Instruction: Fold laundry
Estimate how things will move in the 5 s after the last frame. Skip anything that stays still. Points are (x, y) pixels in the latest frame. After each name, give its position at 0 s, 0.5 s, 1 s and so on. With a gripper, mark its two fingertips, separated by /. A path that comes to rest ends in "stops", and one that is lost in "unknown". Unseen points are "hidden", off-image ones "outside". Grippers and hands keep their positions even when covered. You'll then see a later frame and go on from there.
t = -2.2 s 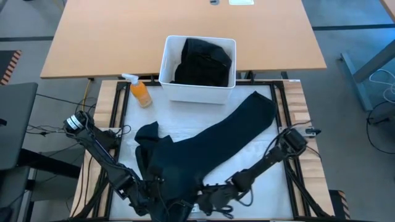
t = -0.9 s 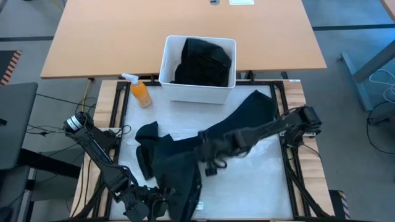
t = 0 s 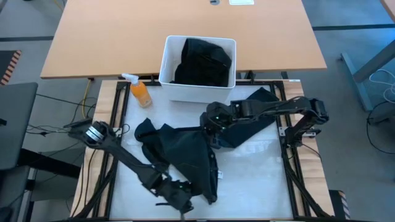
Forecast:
dark blue jeans: (197, 142) (198, 142) (199, 141) (200, 129) (194, 123) (188, 134) (188, 158) (183, 161) stops
left gripper: (195, 186)/(193, 197) (206, 195)/(204, 198) (204, 193)/(202, 195) (173, 166)/(171, 168) (143, 131)/(142, 134) (139, 153)/(137, 155) (152, 210)/(149, 211) (148, 212)/(146, 213) (148, 212)/(146, 213) (149, 211)/(146, 212) (150, 210)/(146, 213)
right gripper: (202, 129)/(204, 131) (204, 130)/(206, 132) (206, 128)/(207, 130) (217, 117)/(218, 119) (223, 113)/(224, 114) (224, 131)/(226, 133) (220, 170)/(222, 173) (238, 129)/(244, 136) (236, 120)/(243, 123) (240, 107)/(245, 110) (242, 122)/(247, 126)

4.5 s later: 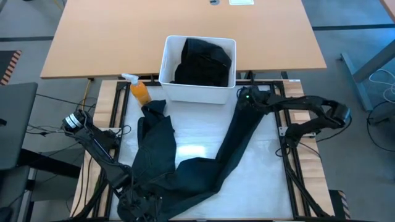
dark blue jeans: (183, 160) (184, 160) (185, 161) (185, 161) (184, 152) (183, 150) (185, 153) (186, 155) (186, 155) (181, 158) (179, 160)
orange spray bottle: (139, 92) (139, 92) (139, 92) (139, 92) (138, 89) (138, 89) (138, 89) (138, 89) (138, 89) (137, 86) (136, 84)
left gripper: (149, 211)/(146, 212) (150, 210)/(146, 213) (152, 209)/(145, 213) (152, 207)/(147, 210) (153, 199)/(151, 200) (154, 198)/(152, 200) (153, 202)/(149, 205) (161, 195)/(151, 201) (176, 185)/(167, 191) (170, 181)/(165, 185) (170, 187)/(166, 190)
right gripper: (240, 107)/(245, 110) (242, 122)/(247, 126) (243, 136)/(249, 142) (231, 138)/(235, 142) (236, 117)/(238, 119) (239, 105)/(241, 107) (240, 115)/(242, 118) (240, 122)/(244, 130) (235, 135)/(239, 143) (232, 150)/(236, 155) (234, 138)/(239, 142)

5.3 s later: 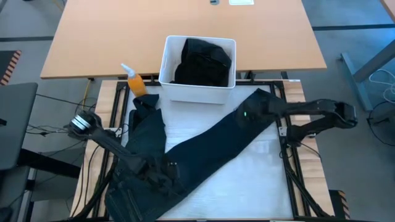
left gripper: (175, 193)/(170, 197) (162, 200)/(157, 204) (164, 192)/(154, 197) (166, 197)/(158, 202) (169, 202)/(162, 207) (169, 203)/(163, 207) (170, 203)/(163, 208) (176, 197)/(169, 203) (185, 190)/(176, 196) (195, 179)/(186, 187) (200, 176)/(191, 186)
right gripper: (237, 121)/(243, 126) (238, 111)/(245, 114) (239, 113)/(246, 116) (244, 111)/(250, 114) (249, 110)/(254, 112) (252, 109)/(256, 111) (254, 108)/(258, 110) (255, 110)/(259, 113) (254, 112)/(259, 118) (251, 124)/(256, 132) (233, 149)/(238, 158)

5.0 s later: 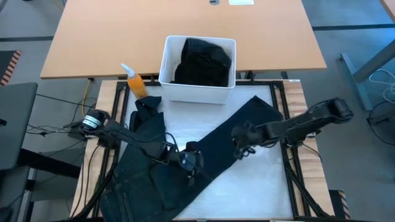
dark blue jeans: (174, 164) (174, 164) (179, 162) (184, 159) (184, 159) (184, 159) (187, 160) (192, 162) stops
left gripper: (200, 176)/(191, 186) (177, 195)/(168, 200) (168, 192)/(160, 197) (159, 189)/(151, 195) (161, 161)/(154, 167) (161, 140)/(153, 145) (165, 141)/(160, 144) (168, 155)/(165, 157) (168, 165)/(165, 167) (166, 168)/(164, 170) (164, 170)/(162, 172)
right gripper: (233, 149)/(238, 158) (228, 149)/(233, 155) (225, 146)/(230, 152) (222, 142)/(228, 150) (207, 150)/(213, 157) (209, 155)/(215, 162) (219, 154)/(225, 162) (228, 152)/(234, 159) (224, 149)/(229, 156) (211, 147)/(216, 153) (198, 144)/(202, 151)

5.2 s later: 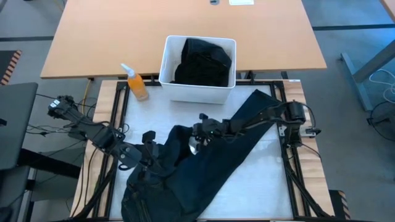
left gripper: (164, 171)/(162, 173) (162, 174)/(160, 176) (162, 176)/(159, 178) (163, 182)/(158, 186) (160, 181)/(159, 183) stops
right gripper: (193, 143)/(197, 150) (212, 112)/(214, 114) (222, 128)/(224, 130) (231, 135)/(233, 140) (241, 139)/(243, 149) (234, 142)/(236, 149) (241, 141)/(242, 144) (252, 131)/(253, 133) (253, 112)/(255, 115) (251, 123)/(253, 128) (247, 138)/(249, 146)

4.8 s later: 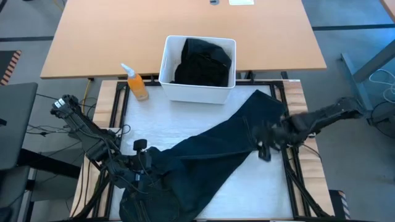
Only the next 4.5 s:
dark blue jeans: (197, 163) (197, 163) (197, 163) (198, 163) (197, 161) (196, 158) stops
left gripper: (158, 181)/(156, 183) (158, 181)/(156, 183) (158, 181)/(156, 183) (155, 182)/(154, 184) (149, 183)/(147, 186) (145, 184)/(143, 187) stops
right gripper: (250, 133)/(252, 141) (243, 146)/(244, 154) (236, 150)/(238, 156) (246, 145)/(247, 147) (253, 132)/(254, 134) (253, 112)/(254, 115) (256, 93)/(257, 95) (259, 73)/(260, 75) (256, 83)/(260, 89) (251, 98)/(257, 106)

